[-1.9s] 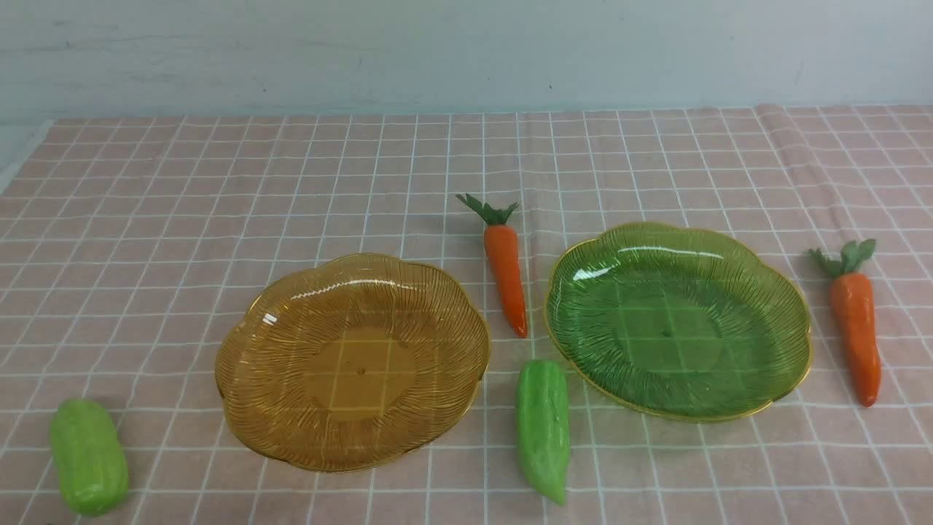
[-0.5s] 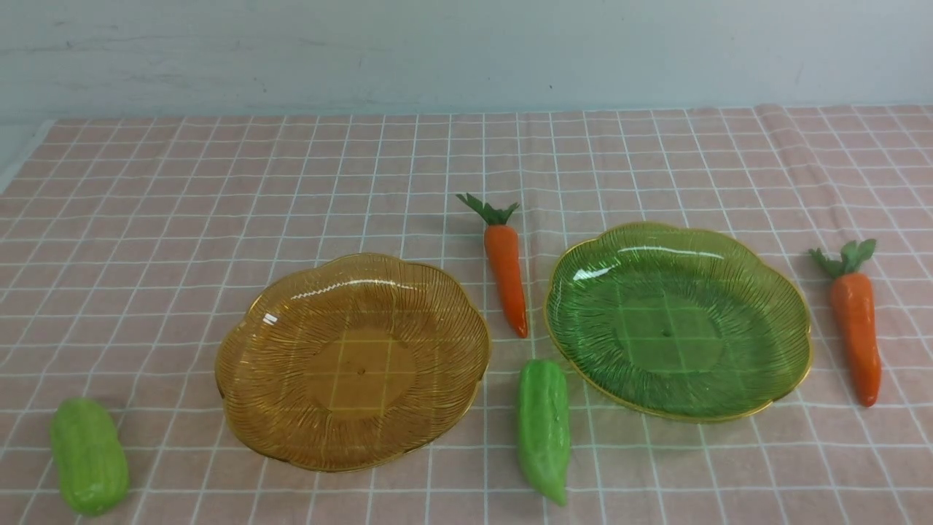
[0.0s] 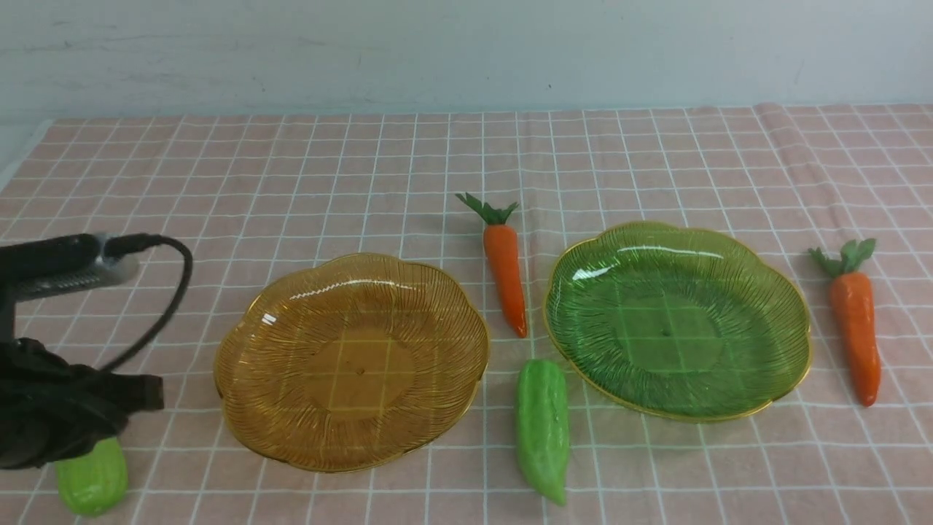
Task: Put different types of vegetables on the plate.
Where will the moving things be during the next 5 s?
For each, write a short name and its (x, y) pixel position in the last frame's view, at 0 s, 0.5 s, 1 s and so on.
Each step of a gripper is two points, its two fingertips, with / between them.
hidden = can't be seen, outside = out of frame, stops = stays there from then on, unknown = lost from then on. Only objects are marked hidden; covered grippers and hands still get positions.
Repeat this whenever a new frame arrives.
light green gourd: (89, 456) (89, 456) (89, 456) (151, 427) (255, 379) (324, 344) (346, 338) (359, 334) (354, 336) stops
green gourd: (544, 429) (544, 429) (544, 429) (544, 429) (544, 429) (544, 429) (526, 377) (477, 321) (421, 346) (410, 354) (410, 354)
robot's left gripper: (84, 413)/(84, 413) (55, 436)/(100, 418) (73, 458)/(119, 439) (189, 332)/(225, 327) (314, 340)/(355, 340) (304, 340)/(362, 341) (296, 262)/(296, 262) (293, 262)/(293, 262) (470, 211)/(470, 211) (511, 243)/(557, 248) (497, 278)/(542, 284)
robot's right gripper: outside outside (925, 445)/(925, 445) (760, 378)/(760, 378) (549, 446)/(596, 435) (516, 461)/(574, 452) (511, 426)/(554, 424) (402, 364)/(450, 365) (672, 189)/(712, 175) outside (890, 263)/outside

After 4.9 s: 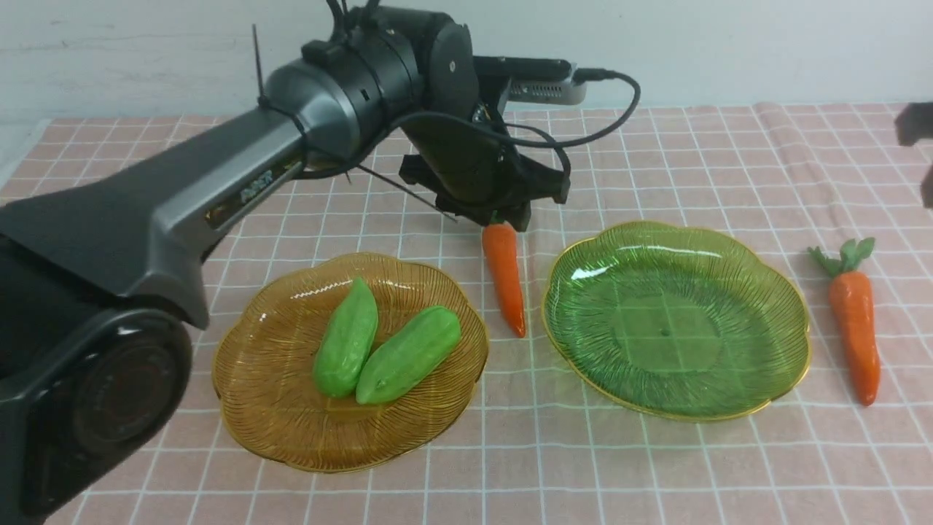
orange carrot: (503, 264) (503, 264) (519, 221) (563, 211) (611, 296) (618, 312) stops
orange carrot: (854, 319) (854, 319) (854, 319) (854, 319) (869, 309) (779, 263) (731, 280) (707, 308) stops
robot's left gripper: (498, 270)/(543, 277) (506, 258)/(523, 260) (577, 224)/(596, 226) (619, 297)/(647, 302) (593, 292)/(655, 302) (599, 166)/(604, 166) outside (381, 41)/(381, 41) (171, 267)/(171, 267) (65, 438)/(65, 438) (5, 453)/(5, 453)
robot's right gripper: (898, 252)/outside (874, 291)/outside (863, 282)/(927, 298) (848, 335)/(893, 346) (856, 262)/(887, 272) (707, 275)/(745, 284) (743, 274)/(794, 277) outside outside outside outside

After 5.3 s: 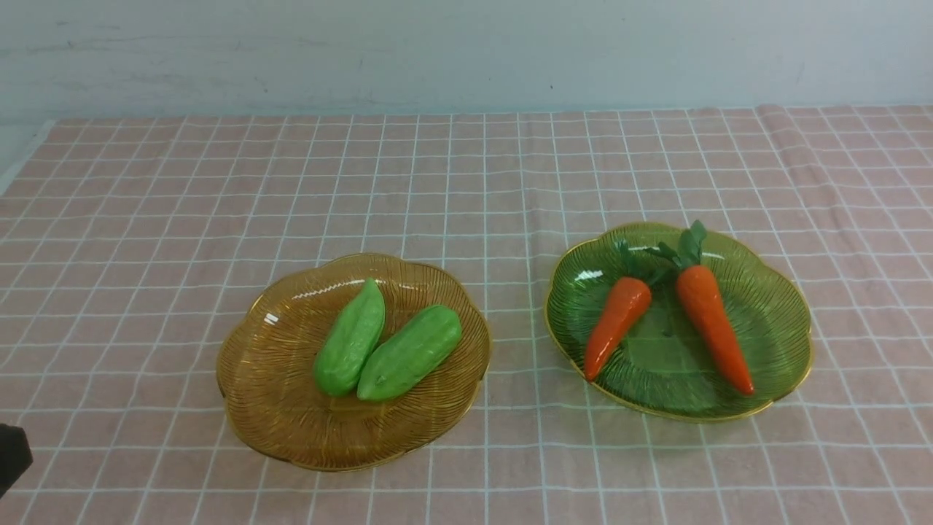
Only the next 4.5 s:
robot's left gripper: (10, 455)/(10, 455) outside stops

